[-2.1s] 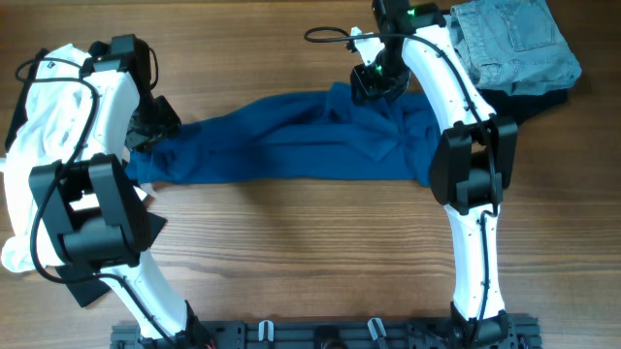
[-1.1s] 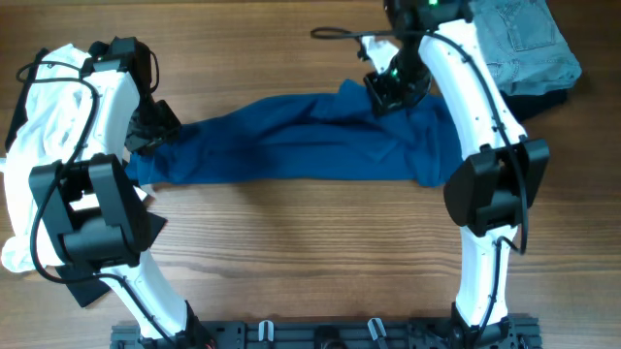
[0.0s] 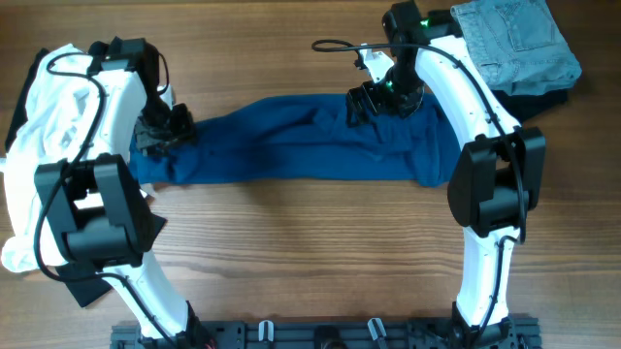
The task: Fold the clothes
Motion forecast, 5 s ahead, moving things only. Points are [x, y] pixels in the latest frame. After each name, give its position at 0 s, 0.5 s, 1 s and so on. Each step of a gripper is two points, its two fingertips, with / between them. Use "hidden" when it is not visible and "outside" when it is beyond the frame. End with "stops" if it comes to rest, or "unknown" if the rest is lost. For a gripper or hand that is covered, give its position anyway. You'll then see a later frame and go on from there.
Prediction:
robot's left gripper: [170, 154]/[195, 147] [172, 139]/[192, 137] [189, 148]/[205, 150] [185, 105]/[185, 105] [180, 90]/[181, 90] [187, 138]/[201, 139] [175, 126]/[221, 114] [173, 126]/[217, 103] [162, 134]/[201, 107] [129, 163]/[165, 135] [115, 156]/[155, 139]
robot's right gripper: [350, 124]/[386, 113] [349, 123]/[386, 112] [349, 123]/[386, 112] [349, 121]/[386, 111] [349, 121]/[385, 110] [348, 120]/[385, 108] [350, 123]/[387, 112] [354, 101]/[395, 85] stops

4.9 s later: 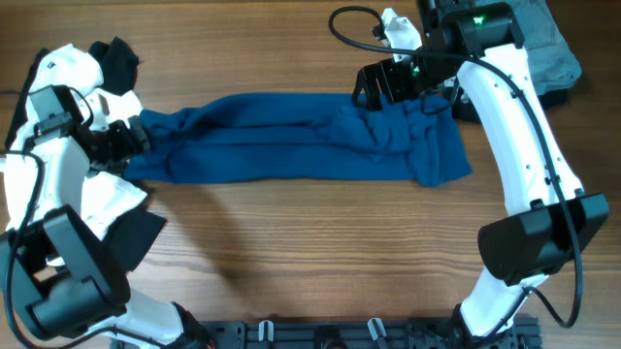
blue shirt: [304, 139] [304, 139] [305, 139] [288, 140] [284, 137] [301, 139] [305, 140] [305, 141] [305, 142] [302, 142] [283, 142]
robot's left gripper: [111, 156]/[151, 137] [130, 155]/[167, 141] [155, 144]/[178, 137] [150, 155]/[151, 154] [136, 113]/[138, 112] [245, 124]/[246, 124] [241, 125]/[282, 124] [252, 103]/[294, 103] [230, 82]/[280, 85] [193, 95]/[246, 96] [192, 96]/[245, 97]
robot's right gripper: [354, 101]/[397, 88] [354, 100]/[397, 88] [354, 100]/[397, 89] [359, 97]/[399, 88] [357, 90]/[398, 82] [356, 89]/[399, 81] [363, 90]/[408, 84] [367, 109]/[408, 105] [373, 131]/[410, 130] [353, 138]/[379, 137] [339, 144]/[339, 144]

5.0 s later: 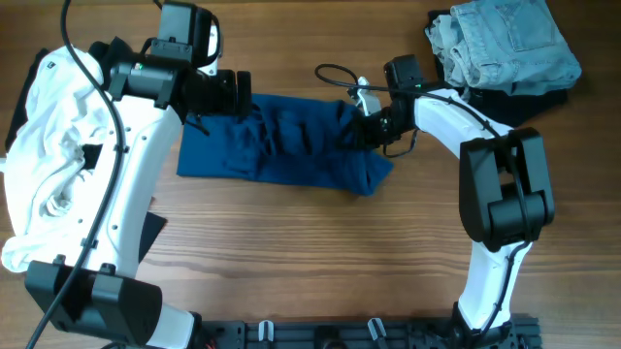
blue shirt: [283, 142] [360, 120] [361, 111] [349, 113] [344, 115] [343, 116] [332, 119] [329, 119] [325, 119] [319, 118] [333, 85]
robot's left gripper: [192, 96]/[245, 97] [181, 97]/[235, 97] [174, 101]/[229, 100] [174, 102]/[229, 101] [171, 100]/[226, 98] [124, 102]/[178, 91] [75, 114]/[127, 93] [73, 111]/[122, 86] [104, 100]/[154, 81] [105, 104]/[155, 84] [106, 107]/[156, 88]
robot's right gripper: [339, 144]/[339, 144] [426, 121]/[428, 122] [373, 98]/[376, 98] [312, 109]/[342, 105] [328, 57]/[360, 52] [332, 95]/[353, 92] [260, 130]/[277, 123] [303, 106]/[338, 98] [366, 88]/[401, 92] [342, 106]/[367, 114] [304, 109]/[306, 109]

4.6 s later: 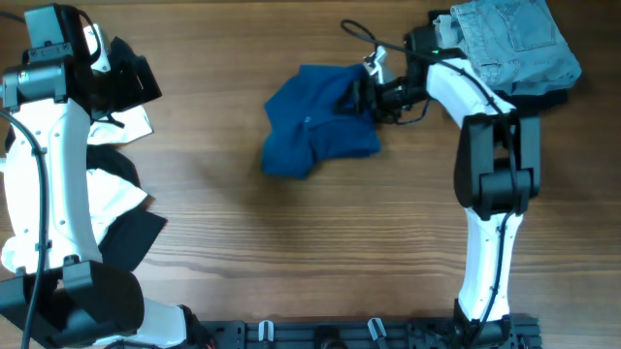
blue shirt: [318, 118] [336, 77] [354, 35] [414, 32] [474, 28] [496, 31] stops
robot's right gripper: [333, 108]/[357, 116] [306, 106]/[307, 106] [377, 26]/[378, 27] outside outside/[513, 2] [513, 45]/[518, 63] [545, 28]/[574, 54] [444, 46]/[493, 22] [434, 58]/[481, 32] [431, 112]/[485, 81] [423, 178]/[475, 160]

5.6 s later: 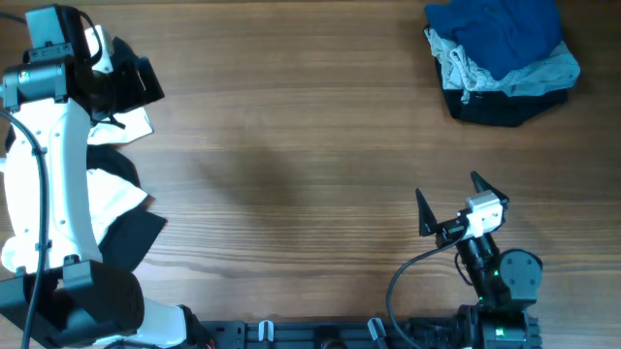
robot's left gripper: [109, 105]/[159, 86] [109, 105]/[159, 86] [109, 105]/[159, 86] [107, 104]/[157, 84] [86, 104]/[148, 90] [144, 153]/[201, 157] [147, 172]/[206, 181] [146, 175]/[204, 182] [146, 171]/[203, 177] [147, 171]/[203, 176] [158, 179]/[211, 181]

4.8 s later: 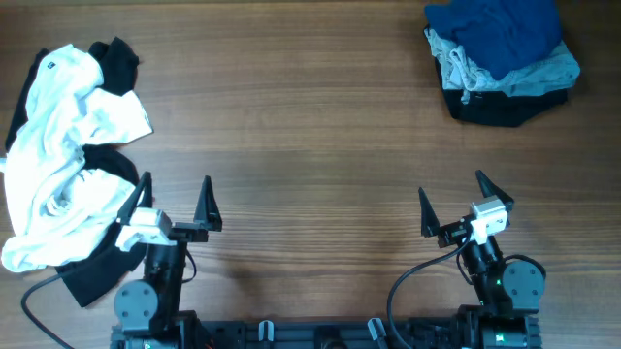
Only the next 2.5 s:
robot's left gripper: [149, 172]/[205, 176] [163, 184]/[214, 186] stops

